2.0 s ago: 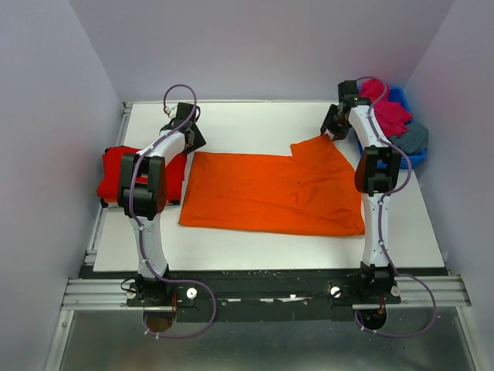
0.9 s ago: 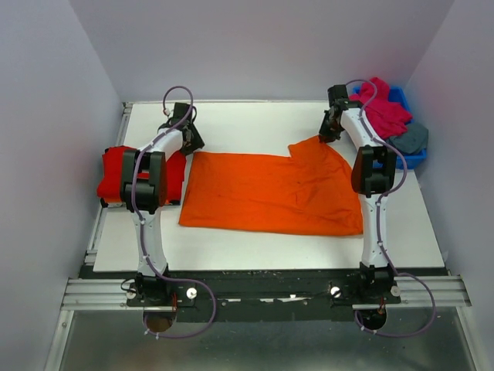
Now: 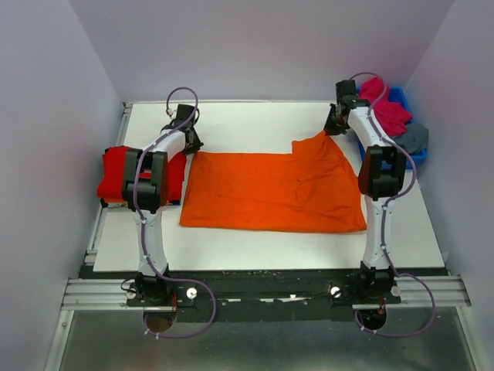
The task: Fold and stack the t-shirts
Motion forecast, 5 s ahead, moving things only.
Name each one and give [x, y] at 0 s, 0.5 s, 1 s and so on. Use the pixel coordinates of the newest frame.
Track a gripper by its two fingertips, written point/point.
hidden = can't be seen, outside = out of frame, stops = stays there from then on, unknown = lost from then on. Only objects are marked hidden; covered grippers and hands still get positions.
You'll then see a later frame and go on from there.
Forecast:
orange t-shirt: [276, 189] [278, 184] [277, 186] [276, 189] [276, 193] [276, 198] stops
robot's left gripper: [194, 151]/[194, 151] [192, 145]/[192, 145] [189, 151]/[189, 151] [188, 154]/[188, 154] [185, 158]/[185, 158] [182, 169]/[182, 169] [185, 190]/[189, 188] [186, 174]/[194, 170] [242, 168]/[250, 166] [276, 176]/[283, 175] [287, 176]/[293, 176]
robot's right gripper: [327, 134]/[327, 134] [330, 128]/[330, 128] [334, 138]/[334, 138] [338, 149]/[338, 149] [341, 154]/[341, 154] [346, 169]/[346, 169] [340, 200]/[351, 207] [329, 172]/[340, 177] [312, 174]/[322, 179] [305, 185]/[315, 190] [318, 177]/[322, 179]

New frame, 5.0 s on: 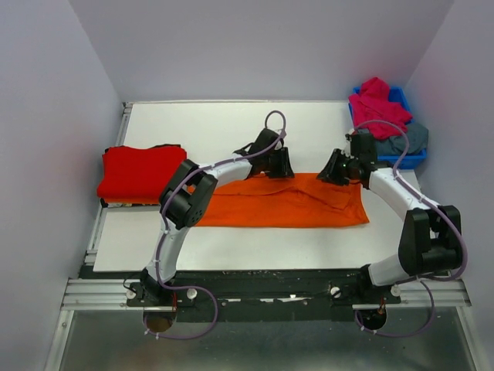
robot's left gripper: [287, 176]/[293, 176] [297, 173]/[305, 174] [306, 172]/[313, 173] [311, 178]/[311, 178] [305, 190]/[305, 190] [300, 200]/[300, 200] [295, 190]/[304, 195] [309, 181]/[316, 183] [312, 183]/[319, 184] [312, 184]/[319, 185] [318, 182]/[325, 184]
robot's right gripper: [318, 177]/[322, 179] [329, 177]/[329, 177] [328, 178]/[328, 178] [328, 178]/[328, 178] [329, 178]/[329, 178] [329, 178]/[329, 178] [331, 173]/[331, 173] [325, 185]/[325, 185] [324, 210]/[324, 210] [334, 199]/[334, 199] [333, 217]/[333, 217]

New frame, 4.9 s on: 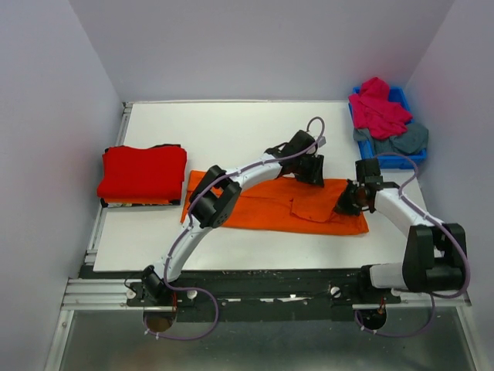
robot's left gripper: [315, 184]/[322, 186] [317, 182]/[325, 184] [305, 174]/[317, 177] [284, 209]/[294, 211] [291, 212]/[297, 212] [295, 213]/[295, 213] [293, 212]/[293, 212] [286, 211]/[295, 212] [294, 213]/[295, 213] stops
robot's right gripper: [334, 211]/[334, 211] [334, 221]/[334, 221] [333, 217]/[333, 217] [334, 221]/[339, 226] [334, 231]/[338, 235] [334, 230]/[334, 230] stops

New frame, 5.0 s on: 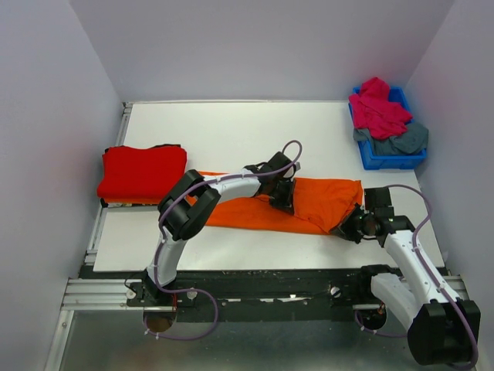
orange t-shirt: [275, 203] [275, 203] [275, 203] [275, 203] [275, 203] [275, 203] [274, 202] [271, 198] [265, 201] [256, 213] [256, 213]
robot's left gripper: [294, 213]/[294, 213] [290, 211]/[290, 211] [289, 208]/[289, 208] [284, 208]/[289, 208] [270, 193]/[271, 193] [232, 186]/[232, 186] [220, 181]/[220, 181] [219, 187]/[219, 187] [236, 218]/[236, 218] [235, 244]/[235, 244] [213, 199]/[225, 193]
robot's right gripper: [331, 231]/[331, 231] [331, 228]/[331, 228] [330, 228]/[330, 228] [327, 239]/[331, 244] [339, 220]/[339, 220] [336, 220]/[336, 220] [334, 218]/[334, 218] [325, 201]/[325, 201] [292, 169]/[292, 169] [274, 156]/[279, 158] [282, 157]/[294, 161]

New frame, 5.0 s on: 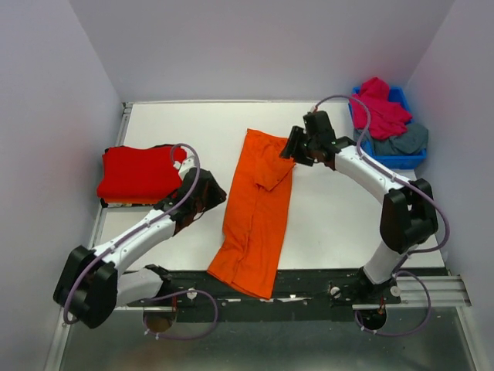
orange t-shirt: [256, 213] [256, 213] [256, 213] [266, 193] [273, 179] [273, 179] [273, 179] [273, 179] [273, 179] [272, 177] [272, 160]
robot's left gripper: [213, 199]/[225, 193] [221, 196]/[230, 192] [228, 193]/[231, 192] [237, 177]/[237, 177] [239, 168]/[241, 166] [231, 207]/[238, 205] [239, 237]/[247, 235] [241, 247]/[249, 245] [248, 249]/[248, 249] [247, 243]/[247, 243] [247, 188]/[247, 188]
robot's right gripper: [282, 156]/[294, 160] [284, 192]/[293, 196] [286, 191]/[286, 191] [293, 168]/[293, 168] [291, 154]/[299, 159] [308, 208]/[317, 211] [304, 238]/[310, 240] [306, 245]/[309, 245] [305, 248]/[305, 248] [307, 236]/[307, 236] [306, 187]/[306, 187]

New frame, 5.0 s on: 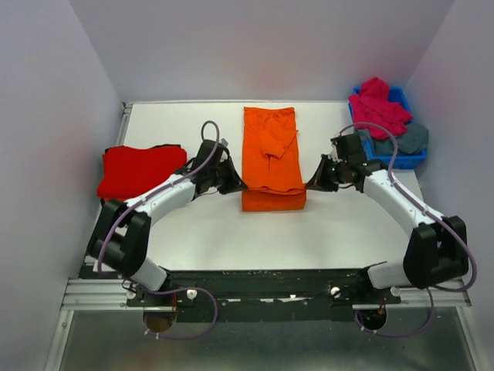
orange t-shirt: [272, 160] [272, 155] [272, 151] [272, 151] [272, 151] [272, 151] [272, 151] [273, 157] [275, 172] stops
robot's left gripper: [247, 187]/[247, 187] [247, 166]/[247, 166] [246, 154]/[246, 154] [230, 163]/[245, 156] [231, 195]/[241, 191] [236, 194]/[245, 190] [240, 193]/[246, 190] [243, 192]/[243, 192] [241, 201]/[241, 201] [240, 197]/[240, 197] [240, 157]/[240, 157]
robot's right gripper: [307, 187]/[307, 187] [302, 163]/[302, 163] [300, 150]/[300, 150] [300, 167]/[309, 172] [303, 191]/[309, 194] [301, 194]/[301, 194] [301, 194]/[301, 194] [302, 192]/[302, 192] [310, 203]/[310, 203] [315, 194]/[315, 194] [305, 156]/[305, 156]

